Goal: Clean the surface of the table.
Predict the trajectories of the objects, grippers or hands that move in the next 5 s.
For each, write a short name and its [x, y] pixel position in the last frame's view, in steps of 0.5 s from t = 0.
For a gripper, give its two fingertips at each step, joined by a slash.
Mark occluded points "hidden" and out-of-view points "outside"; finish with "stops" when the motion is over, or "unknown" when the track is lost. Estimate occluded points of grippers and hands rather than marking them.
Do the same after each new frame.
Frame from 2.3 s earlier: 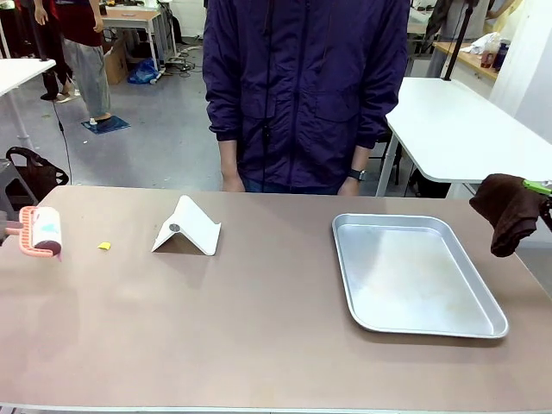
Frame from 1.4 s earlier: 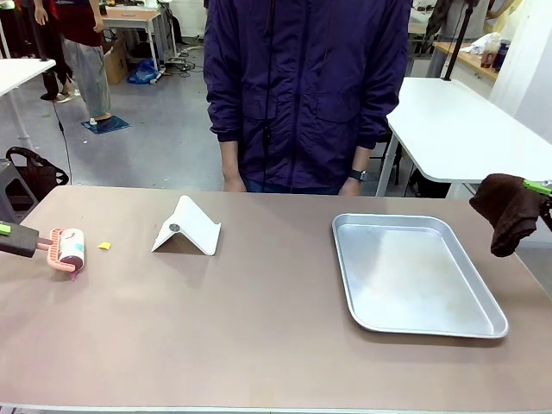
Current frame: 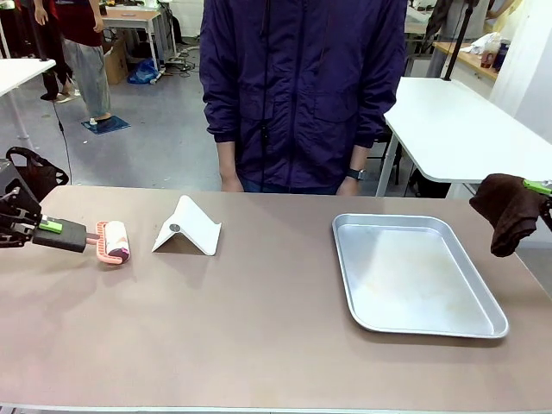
pink lint roller with black handle: [85, 239] [87, 236] [52, 221] [17, 205] [3, 200] [4, 201] [4, 201] [13, 200] [76, 190] [140, 190] [177, 198]
dark brown cloth: [508, 210] [508, 210] [508, 210] [508, 210] [508, 210] [508, 210] [508, 210] [507, 196] [428, 190] [343, 216] [309, 233]
robot's left gripper: [59, 232]/[55, 239] [62, 228]/[58, 235] [33, 185]/[34, 193] outside outside outside outside outside [40, 177]/[42, 188] [122, 175]/[120, 184] [155, 186]/[151, 195]
robot's right gripper: [520, 191]/[523, 186] [520, 191]/[523, 186] [520, 190]/[523, 186] [520, 190]/[523, 186] [520, 190]/[523, 186] [520, 190]/[523, 186] [520, 190]/[523, 186] [525, 179]/[529, 175] [422, 168]/[423, 163] [339, 203]/[339, 199] [311, 217]/[311, 213]

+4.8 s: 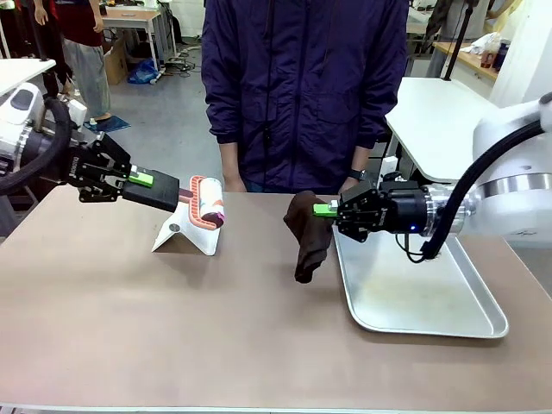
pink lint roller with black handle: [177, 197] [178, 199] [187, 200] [201, 199] [200, 199] [197, 206] [196, 211] stops
dark brown cloth: [309, 232] [309, 235] [296, 246] [275, 262] [276, 266] [277, 268] [277, 270] [277, 274] [280, 278] [288, 280] [292, 282]
robot's left gripper: [151, 183]/[148, 191] [154, 186]/[151, 194] [162, 189]/[158, 196] [185, 183]/[179, 189] [191, 180]/[183, 183] [187, 188]/[179, 191] [187, 191]/[179, 195] [195, 185]/[166, 198] [193, 184]/[166, 197] [190, 174]/[156, 190] [168, 165]/[135, 189]
robot's right gripper: [315, 215]/[315, 211] [311, 218]/[312, 215] [295, 230]/[295, 227] [276, 246]/[275, 243] [276, 250]/[275, 246] [276, 253]/[275, 250] [277, 254]/[276, 251] [287, 266]/[278, 238] [286, 266]/[277, 242] [300, 271]/[275, 249] [334, 258]/[300, 244]

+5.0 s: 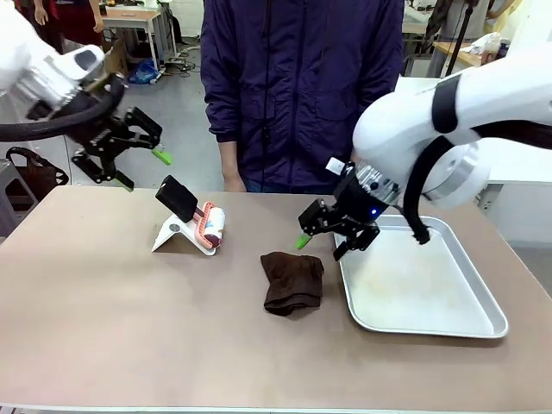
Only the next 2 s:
robot's left gripper: [168, 165]/[135, 189] [103, 185]/[88, 221] [50, 196]/[49, 240] stops
robot's right gripper: [334, 258]/[300, 244] [360, 244]/[337, 213] [413, 243]/[421, 194] [418, 242]/[431, 195] [417, 242]/[431, 194]

